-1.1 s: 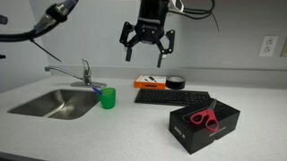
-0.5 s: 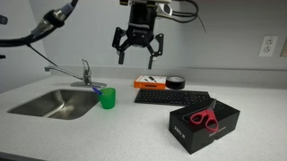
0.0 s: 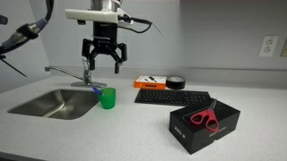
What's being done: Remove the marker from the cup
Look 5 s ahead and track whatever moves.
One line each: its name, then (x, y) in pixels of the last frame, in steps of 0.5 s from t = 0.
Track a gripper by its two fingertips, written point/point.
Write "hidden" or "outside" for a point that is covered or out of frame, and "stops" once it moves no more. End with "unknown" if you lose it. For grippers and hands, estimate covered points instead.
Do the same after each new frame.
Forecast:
blue-capped marker: (102, 96) (102, 96) (102, 96) (102, 96) (102, 96) (102, 96) (103, 95) (105, 83) (109, 76) (111, 93) (116, 106)
black robot gripper: (92, 70)/(117, 73) (88, 71)/(113, 73) (82, 75)/(107, 76) (76, 83)/(99, 82) (79, 91)/(101, 89) (86, 94)/(102, 92) (96, 93)/(102, 92) (100, 82)/(103, 81) (102, 76)/(106, 75) (104, 94)/(109, 93) (106, 106)/(112, 104)

